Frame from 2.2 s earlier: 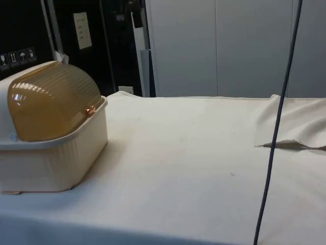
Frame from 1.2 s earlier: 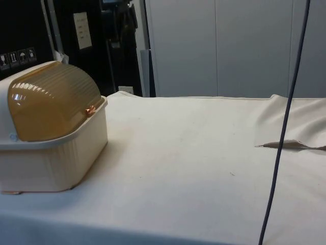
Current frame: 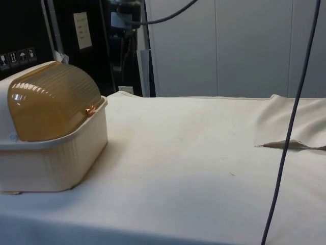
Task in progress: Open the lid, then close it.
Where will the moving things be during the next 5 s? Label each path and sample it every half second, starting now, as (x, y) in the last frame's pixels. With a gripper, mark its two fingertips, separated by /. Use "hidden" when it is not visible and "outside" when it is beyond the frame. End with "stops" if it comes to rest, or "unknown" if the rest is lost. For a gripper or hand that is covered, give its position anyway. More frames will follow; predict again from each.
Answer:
translucent amber lid: (52, 101) (52, 101) (52, 101) (52, 101) (52, 101) (52, 101) (52, 101) (52, 101) (52, 101) (48, 100) (44, 97)
black two-finger gripper: (118, 79)/(128, 68) (112, 91)/(123, 80) (106, 102)/(117, 91) (101, 108)/(113, 97) (99, 113)/(109, 104) (100, 113)/(106, 109) (101, 113)/(104, 111) (99, 115)/(102, 113) (95, 115)/(98, 113) (90, 111)/(94, 109) (84, 104)/(87, 102)

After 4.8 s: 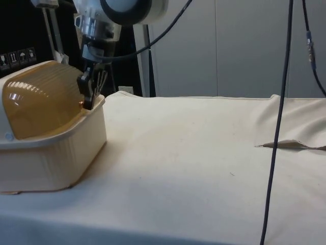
translucent amber lid: (46, 99) (41, 94) (39, 91) (37, 90) (36, 89) stops
black two-finger gripper: (88, 109)/(91, 107) (79, 96)/(83, 94) (71, 88)/(74, 86) (62, 79)/(65, 77) (52, 66)/(56, 64) (44, 50)/(48, 49) (35, 35)/(40, 35) (28, 22)/(34, 24) (27, 22)/(33, 24) (21, 21)/(39, 18) (16, 21)/(38, 19)

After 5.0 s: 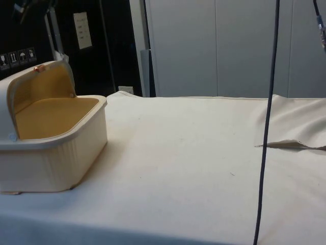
black two-finger gripper: (16, 21)/(38, 19) (8, 30)/(34, 28) (9, 39)/(29, 34) (10, 45)/(18, 43) (16, 50)/(20, 50) (20, 61)/(24, 61) (24, 65)/(28, 65) (27, 66)/(31, 66) (33, 69)/(37, 68) (42, 72)/(46, 71) (51, 76)/(55, 74)

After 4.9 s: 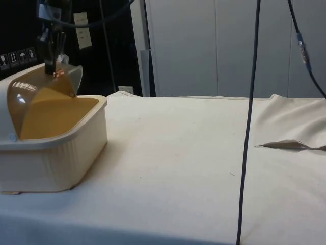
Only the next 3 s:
translucent amber lid: (38, 90) (43, 93) (47, 96) (49, 99) (51, 101) stops
black two-finger gripper: (49, 74)/(53, 73) (61, 82)/(65, 80) (73, 90)/(77, 88) (84, 101)/(88, 99) (94, 109)/(98, 108) (98, 110)/(102, 109) (100, 110)/(104, 109)

